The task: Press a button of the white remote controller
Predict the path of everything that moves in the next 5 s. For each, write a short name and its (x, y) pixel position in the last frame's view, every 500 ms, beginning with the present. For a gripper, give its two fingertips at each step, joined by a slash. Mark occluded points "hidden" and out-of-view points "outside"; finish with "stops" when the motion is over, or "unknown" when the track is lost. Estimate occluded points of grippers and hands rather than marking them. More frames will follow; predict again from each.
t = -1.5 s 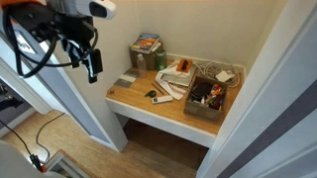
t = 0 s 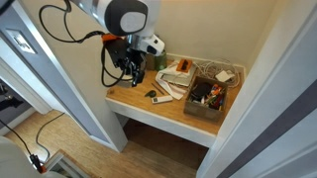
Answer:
gripper: (135, 86)/(129, 75) (147, 86)/(146, 82) (153, 88)/(153, 88) (155, 90)/(155, 90) (155, 94)/(155, 94) (156, 98)/(156, 98) stops

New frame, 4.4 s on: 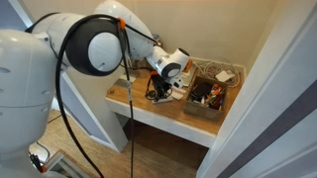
gripper: (157, 100)/(157, 100) (157, 100)/(157, 100) (158, 100)/(158, 100) (158, 100)/(158, 100) (158, 99)/(158, 99) (159, 92)/(158, 91) (157, 89)/(153, 83) (159, 85)/(147, 77) (159, 81)/(145, 75) (159, 85)/(146, 80) (159, 85)/(146, 80)

